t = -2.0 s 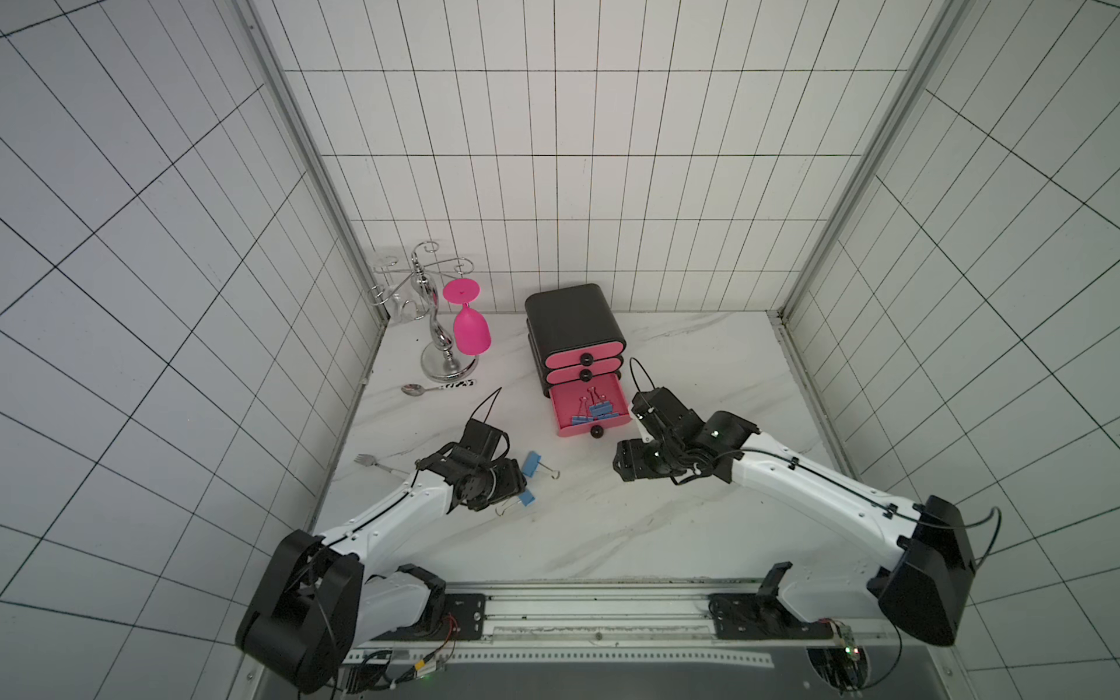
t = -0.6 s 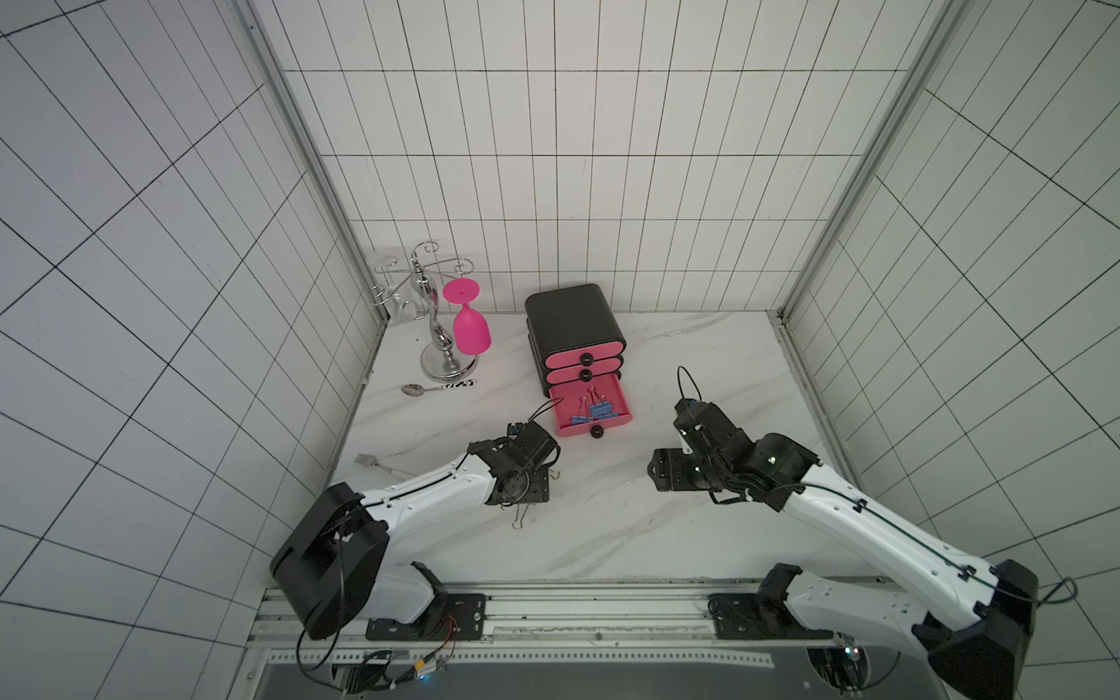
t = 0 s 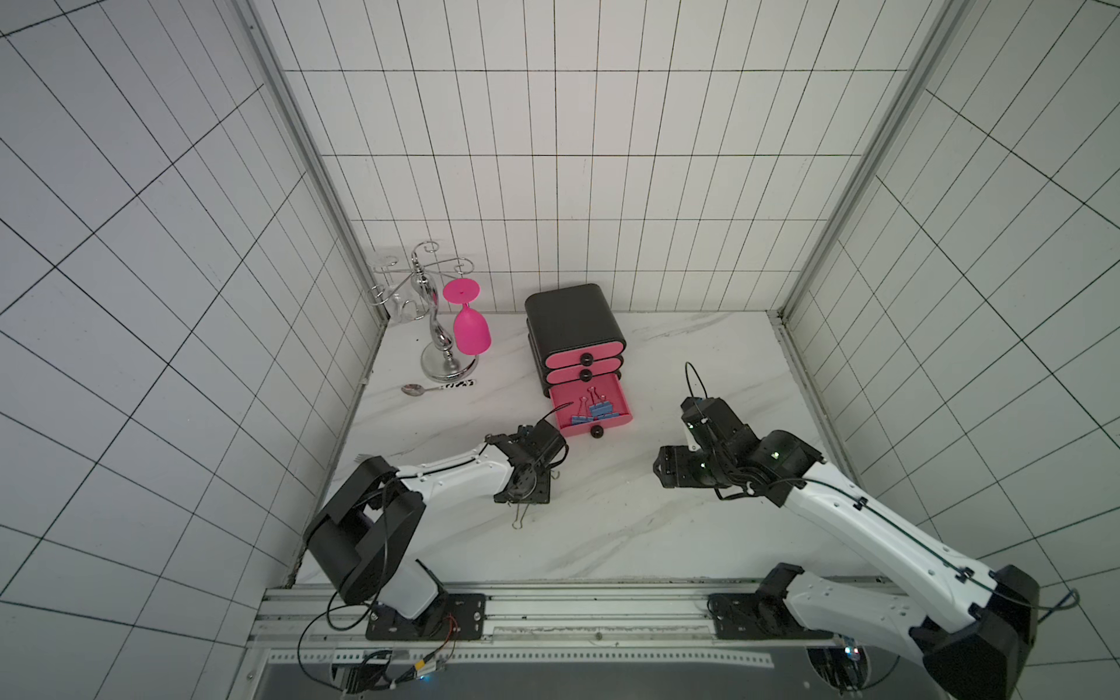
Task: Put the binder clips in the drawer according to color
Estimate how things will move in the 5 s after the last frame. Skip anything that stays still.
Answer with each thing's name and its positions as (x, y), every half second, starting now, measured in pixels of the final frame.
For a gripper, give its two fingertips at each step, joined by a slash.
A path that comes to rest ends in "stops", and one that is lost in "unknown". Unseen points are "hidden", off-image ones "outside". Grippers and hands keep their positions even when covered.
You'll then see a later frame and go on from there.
blue binder clip: (521, 504) (527, 483) (538, 457) (558, 424) (577, 390) (574, 402) (574, 402) hidden hidden hidden (574, 402)
robot's left gripper: (511, 492)/(540, 492) (516, 488)/(538, 487) (533, 428)/(553, 418) (561, 395)/(574, 380) (560, 393)/(575, 368) (547, 393)/(568, 363) (488, 445)/(513, 415) (461, 478)/(483, 444) (454, 486)/(477, 452) stops
robot's right gripper: (656, 468)/(690, 468) (661, 473)/(696, 474) (661, 471)/(695, 474) (662, 468)/(696, 474) (664, 467)/(699, 472) (651, 448)/(686, 450) (606, 438)/(638, 433) (538, 447)/(566, 437) (533, 473)/(560, 462) (521, 490)/(547, 477) (530, 488)/(559, 471)

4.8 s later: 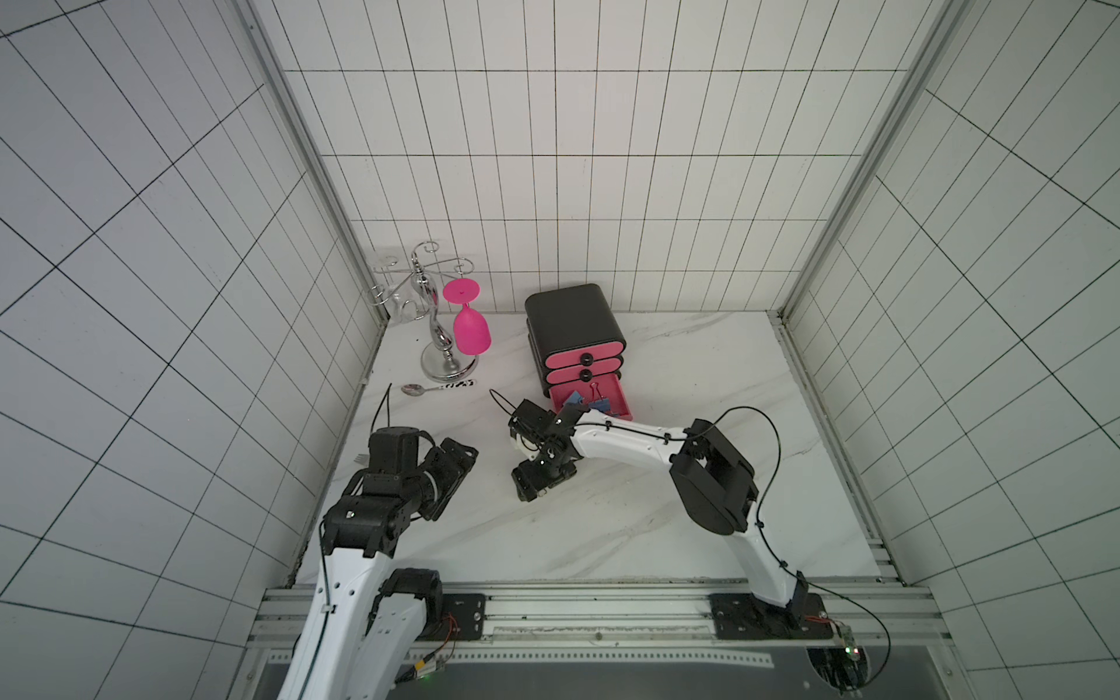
blue binder clip: hidden hidden (535, 473) (536, 473) (539, 473) (578, 427) (605, 387) (604, 379) (602, 391) stops
robot's left gripper: (453, 486)/(476, 452) (447, 485)/(469, 451) (445, 486)/(467, 451) (444, 486)/(466, 451) (444, 486)/(466, 450) (455, 473)/(475, 438) (504, 451)/(526, 421) (516, 442)/(537, 412) (522, 440)/(541, 411) (534, 441)/(547, 421) (521, 461)/(532, 441)
robot's right gripper: (522, 495)/(549, 480) (519, 466)/(549, 450) (516, 468)/(546, 452) (518, 471)/(545, 456) (526, 469)/(545, 458) (572, 411)/(594, 410) (603, 376)/(619, 388) (600, 363)/(616, 381) (605, 374)/(620, 390) (618, 420)/(629, 429) (592, 433)/(603, 441)

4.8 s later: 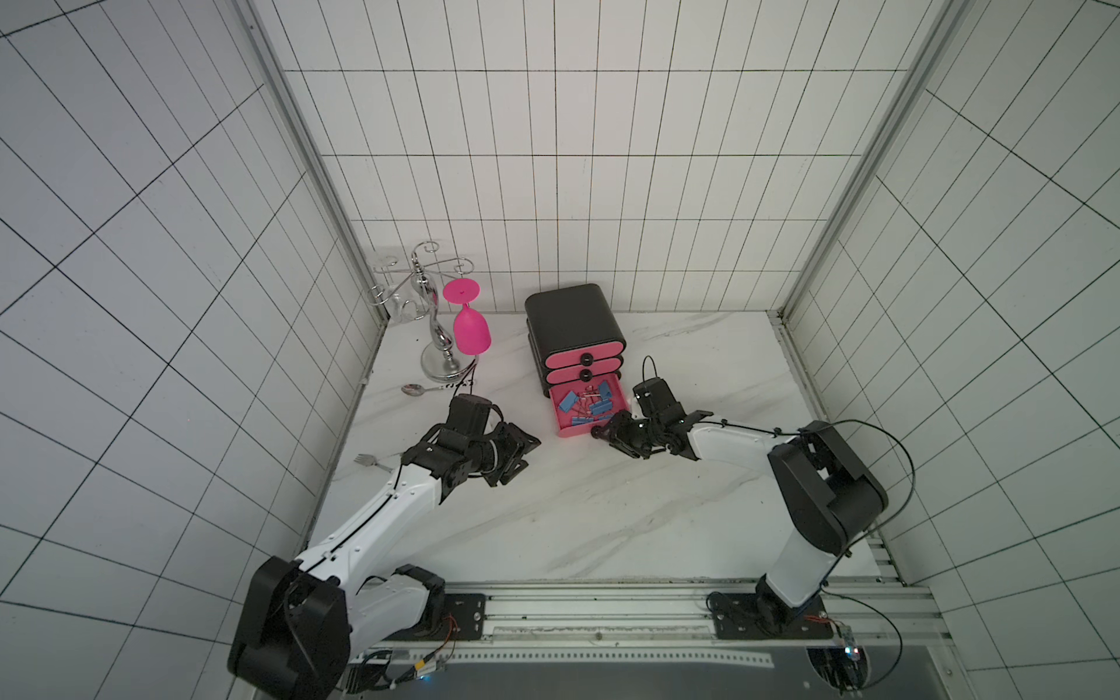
pink drawer with black knob: (590, 406) (588, 404) (588, 400) (587, 391) (584, 378) stops
robot's left gripper: (527, 462)/(539, 442) (512, 463)/(524, 442) (505, 470)/(518, 449) (503, 471)/(515, 449) (501, 470)/(514, 449) (500, 472)/(512, 450) (467, 434)/(493, 405) (395, 396)/(440, 372) (401, 421)/(443, 404) (413, 405)/(453, 392) (413, 402)/(453, 390)
robot's right gripper: (598, 433)/(609, 441) (589, 429)/(600, 438) (590, 424)/(598, 431) (590, 407)/(598, 414) (587, 385)/(593, 394) (591, 370)/(596, 383) (620, 370)/(639, 391) (719, 359)/(771, 368) (753, 432)/(799, 447) (748, 404)/(791, 418) (748, 401)/(790, 414)

